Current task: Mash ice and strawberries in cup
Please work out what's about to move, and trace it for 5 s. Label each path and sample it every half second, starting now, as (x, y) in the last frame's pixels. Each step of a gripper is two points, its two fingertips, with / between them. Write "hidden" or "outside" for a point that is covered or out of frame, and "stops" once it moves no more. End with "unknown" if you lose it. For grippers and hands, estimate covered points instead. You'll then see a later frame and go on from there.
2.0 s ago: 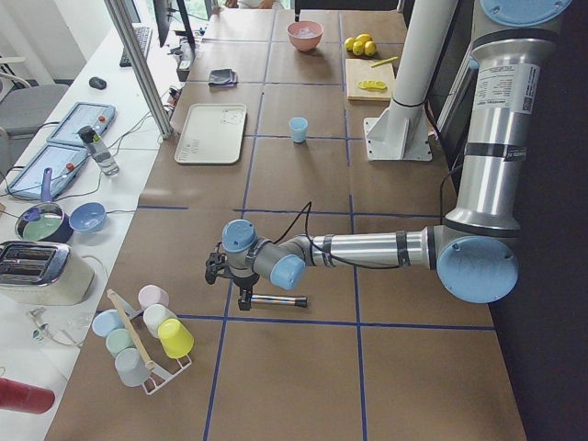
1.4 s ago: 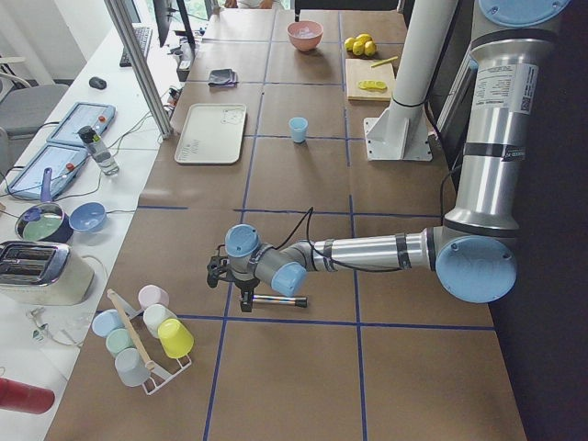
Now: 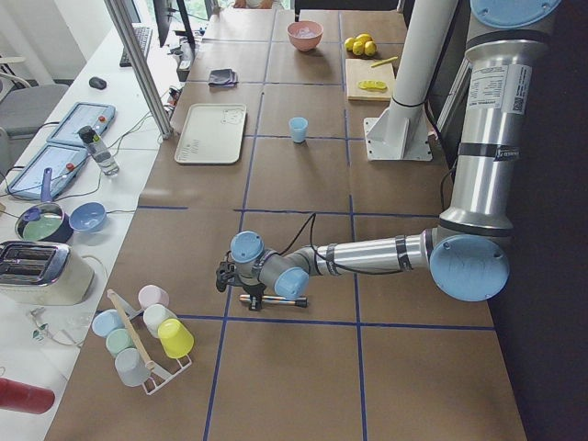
steel muddler with black tip: (273, 300) (270, 260) (267, 220) (275, 173) (286, 123) (294, 82) (291, 80) (292, 87) (293, 94) (295, 100) (298, 105)
robot's left gripper: (259, 308)/(261, 294) (259, 302)/(260, 294) (252, 233)/(254, 225) (266, 141)/(271, 135) (277, 87)/(284, 84) (286, 68)/(292, 65) (285, 70)/(291, 68) (287, 80)/(293, 78) (288, 88)/(294, 86) (293, 96)/(299, 94) (295, 98)/(301, 97)

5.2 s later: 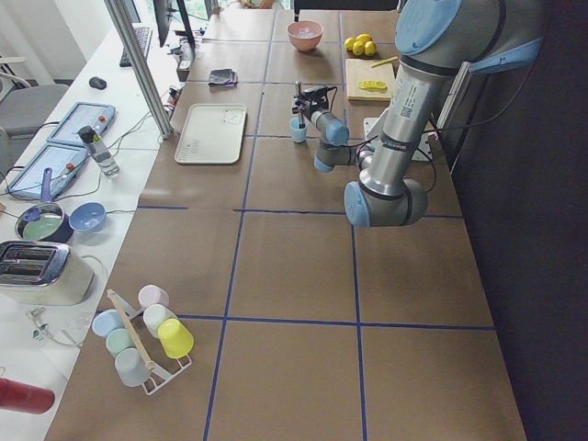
steel muddler with black tip: (300, 107) (292, 97) (285, 87) (271, 118) (257, 164) (262, 232) (267, 263) (273, 290) (273, 299) stops
robot's left gripper: (295, 96)/(301, 95) (289, 73)/(295, 71) (279, 71)/(284, 69) (260, 104)/(265, 102) (243, 157)/(248, 153) (246, 233)/(250, 226) (254, 274)/(256, 267) (259, 297)/(260, 289) (259, 304)/(260, 297) stops

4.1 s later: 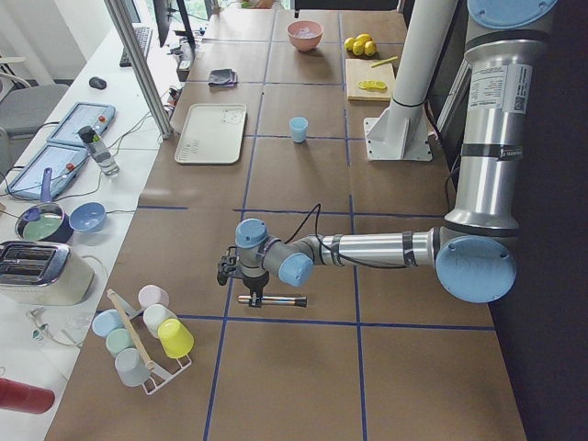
robot's left gripper: (259, 306)/(260, 298) (257, 308)/(259, 300) (257, 308)/(259, 300) (256, 311)/(259, 295) (253, 302)/(258, 277) (245, 284)/(251, 256) (240, 299)/(249, 268) (269, 303)/(274, 269) (286, 308)/(289, 274) (285, 308)/(288, 275) (279, 306)/(284, 273)
robot's right gripper: (293, 19)/(294, 13) (293, 19)/(294, 13) (293, 19)/(294, 13) (293, 19)/(294, 13) (293, 18)/(293, 12) (293, 16)/(294, 10) (298, 10)/(297, 3) (303, 11)/(302, 3) stops

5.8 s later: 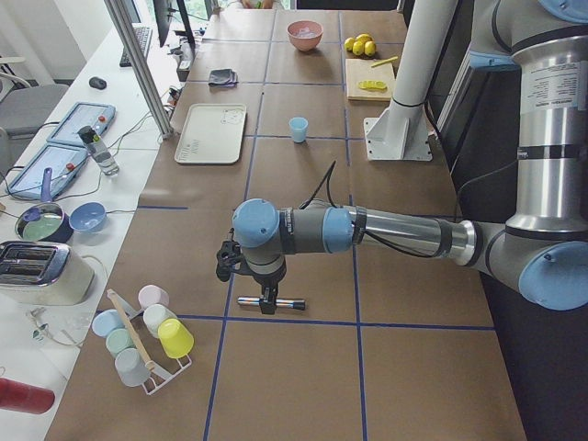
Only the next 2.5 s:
robot's left gripper: (273, 307)/(277, 274) (273, 308)/(278, 275) (274, 310)/(278, 276) (277, 317)/(280, 283) (275, 320)/(279, 286) (272, 324)/(277, 290)

